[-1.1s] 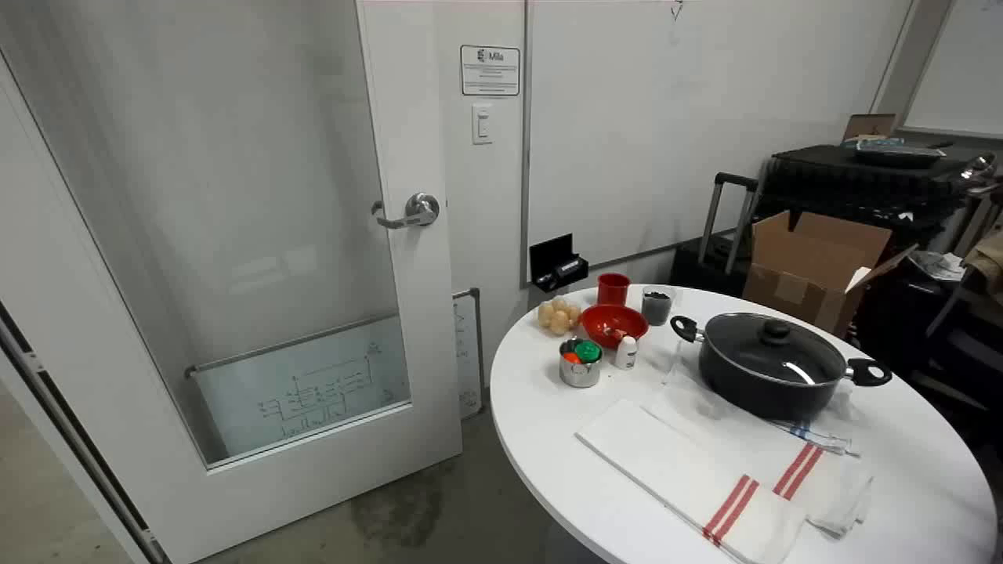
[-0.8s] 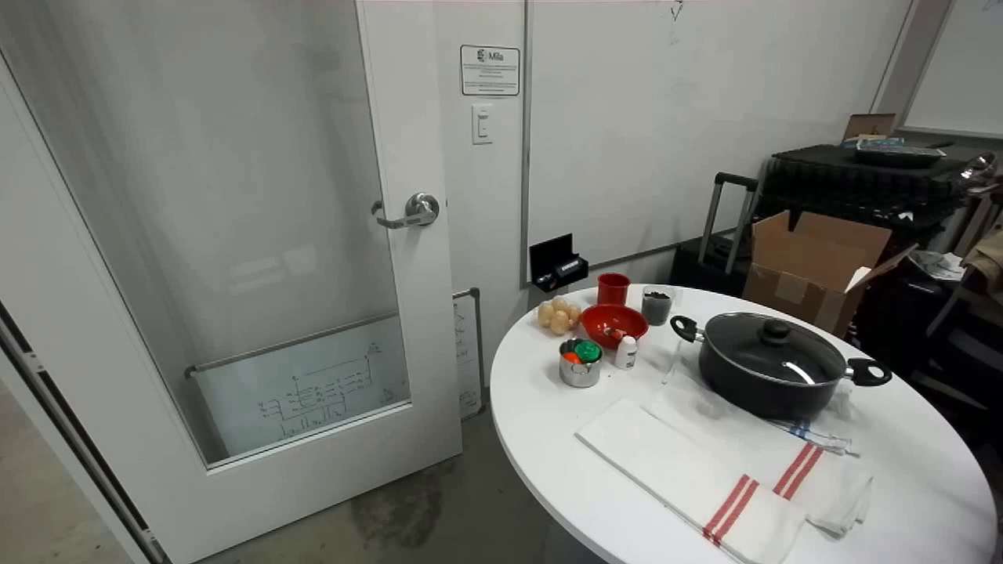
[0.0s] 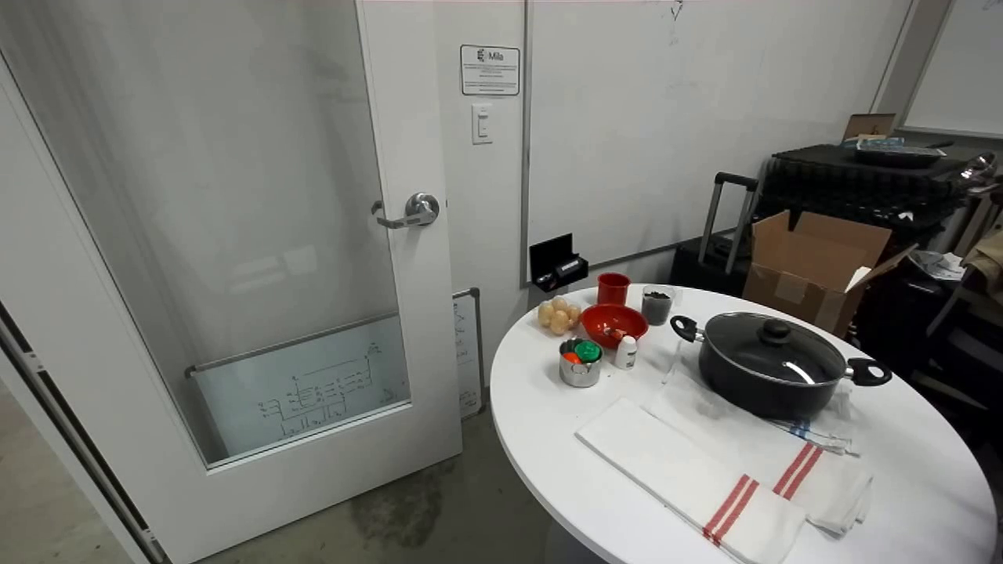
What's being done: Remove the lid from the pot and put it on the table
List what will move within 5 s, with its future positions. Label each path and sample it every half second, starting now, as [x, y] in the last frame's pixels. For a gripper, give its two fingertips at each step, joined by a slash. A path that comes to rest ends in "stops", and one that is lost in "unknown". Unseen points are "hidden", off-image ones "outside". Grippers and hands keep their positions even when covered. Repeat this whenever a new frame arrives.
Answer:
gripper: outside outside [928, 222]/[921, 236] [859, 248]/[852, 263] [821, 278]/[813, 293] [801, 303]/[794, 318] [791, 321]/[785, 337] [784, 323]/[778, 339] stops

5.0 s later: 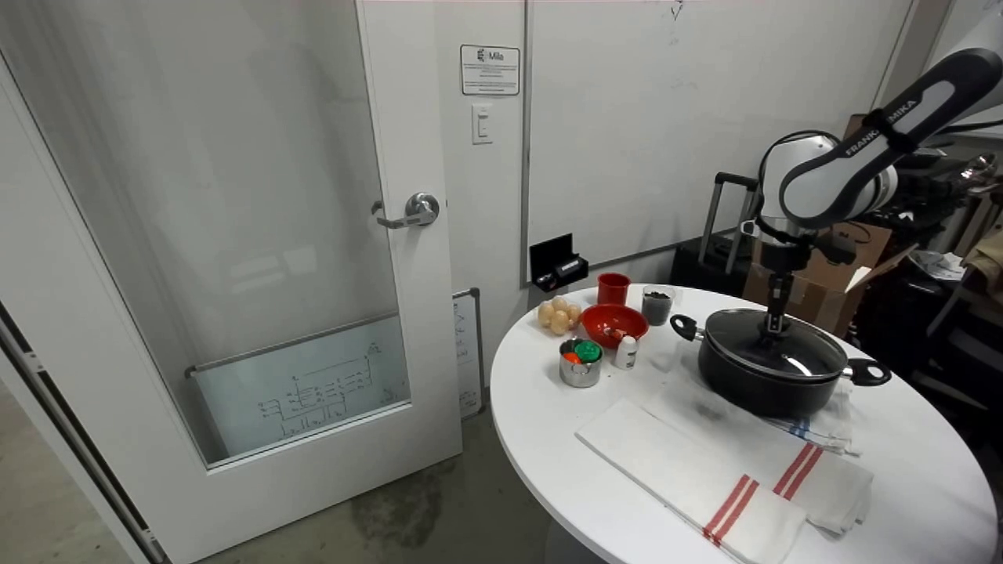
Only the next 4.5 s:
glass pot lid with black knob: [776, 343] [777, 315] [749, 313] [719, 338] [696, 364] [681, 386] [677, 407] [674, 423] stops
gripper: [777, 323]/[775, 332] [781, 294]/[779, 303] [750, 291]/[751, 302] [717, 312]/[722, 325] [691, 337]/[697, 351] [676, 360]/[683, 375] [670, 379]/[676, 394] [670, 400]/[676, 417] [665, 398]/[671, 418] [654, 376]/[663, 406]

